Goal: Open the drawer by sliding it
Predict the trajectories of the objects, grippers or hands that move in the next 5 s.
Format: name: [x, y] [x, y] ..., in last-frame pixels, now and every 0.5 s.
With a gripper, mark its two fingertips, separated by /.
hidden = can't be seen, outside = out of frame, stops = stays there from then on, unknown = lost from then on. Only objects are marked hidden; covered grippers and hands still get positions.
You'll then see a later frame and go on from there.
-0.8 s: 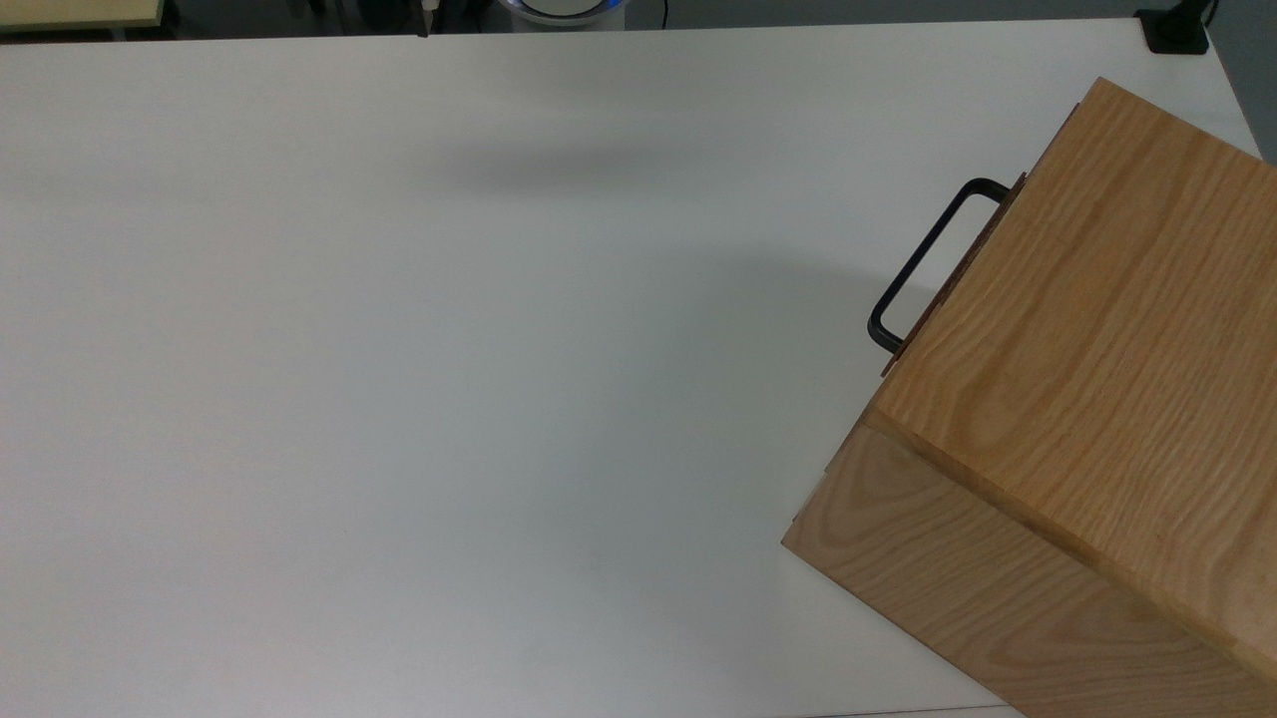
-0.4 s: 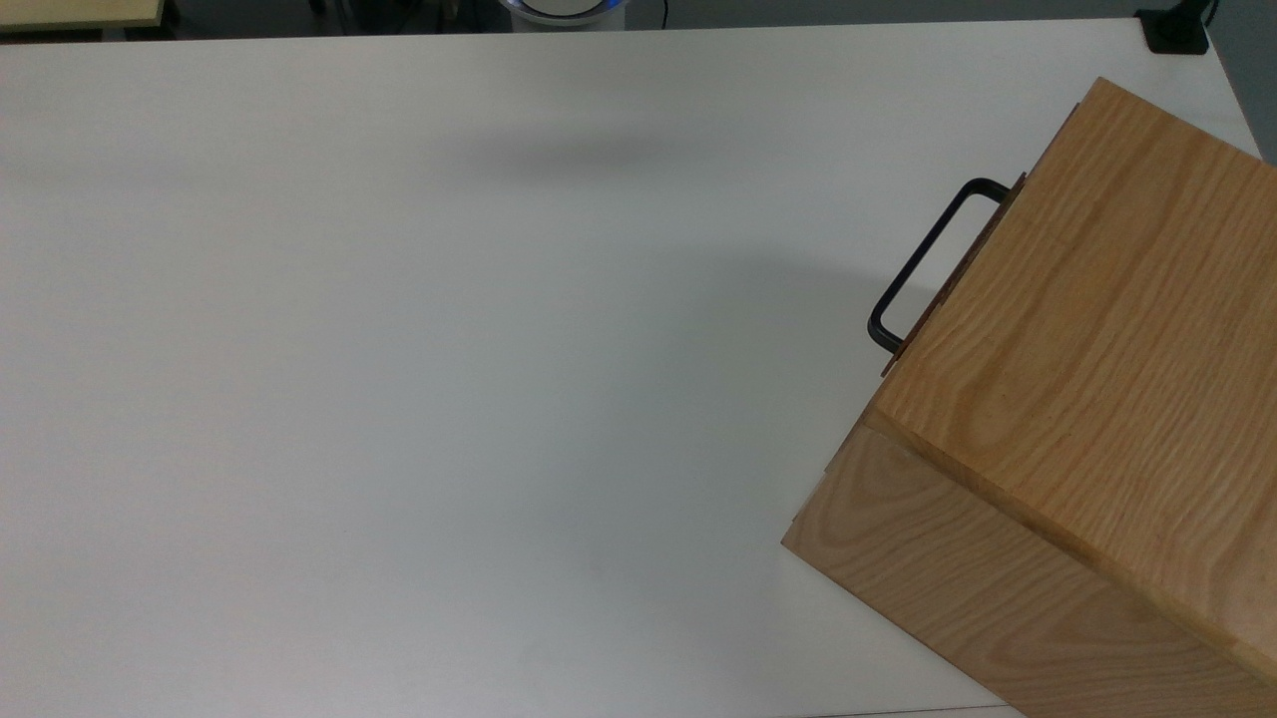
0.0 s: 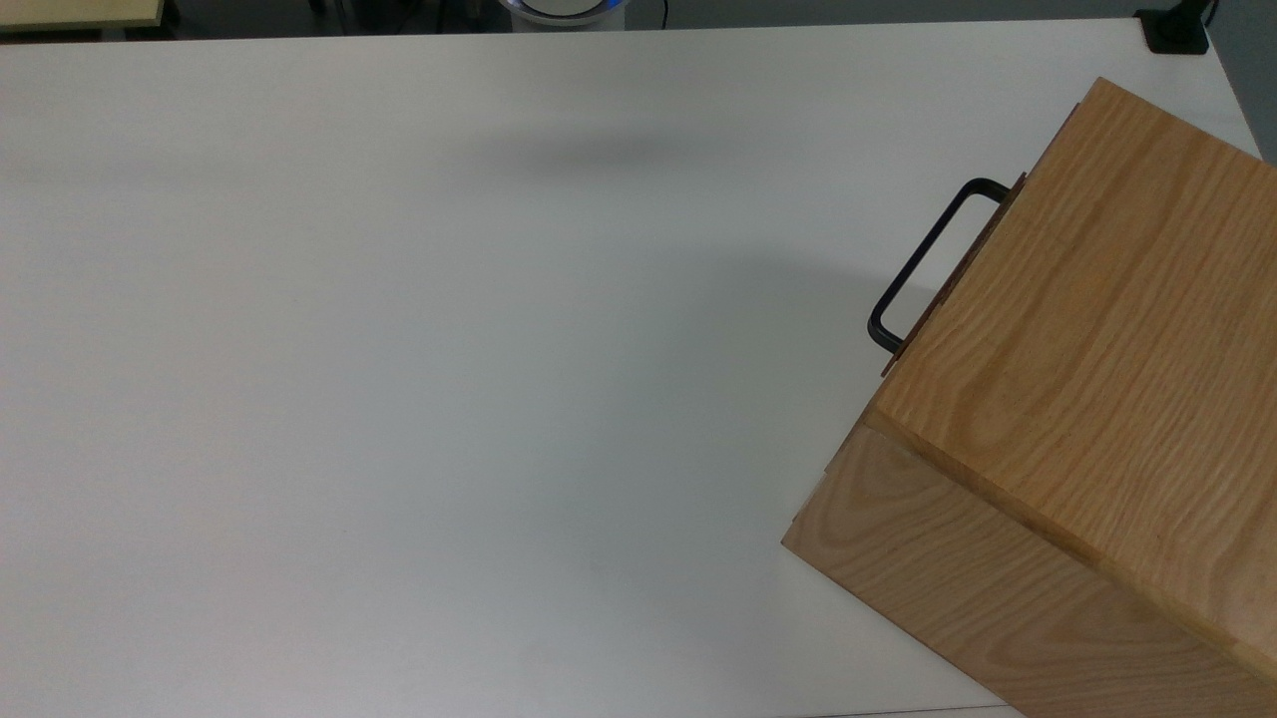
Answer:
wooden drawer with black handle: [1103, 381] [1103, 381] [1103, 381] [1103, 381] [1103, 381] [1103, 381] [1103, 381] [1103, 381] [1103, 381] [1103, 381] [1059, 357]
gripper: outside/[472, 11] outside/[478, 11] [378, 3]/[490, 19] outside/[480, 15] [438, 21]/[549, 31] [548, 81]/[656, 89] [732, 184]/[829, 184] [850, 256]/[906, 257] [889, 259]/[946, 259] [917, 270]/[936, 270] [901, 263]/[919, 264]

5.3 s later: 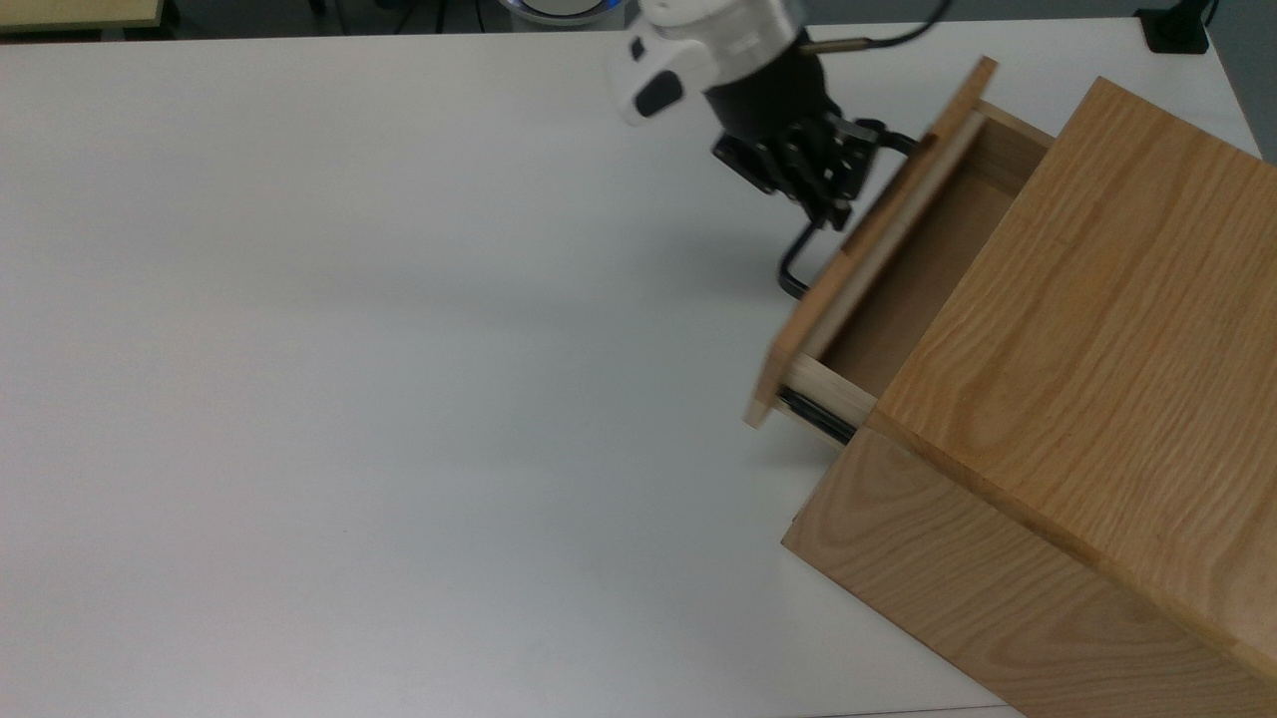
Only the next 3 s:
wooden drawer with black handle: [1008, 329] [883, 268] [794, 223] stops
gripper: [832, 224]/[848, 226] [710, 170]/[725, 170] [625, 123]/[639, 124] [550, 47]/[602, 39] outside outside outside

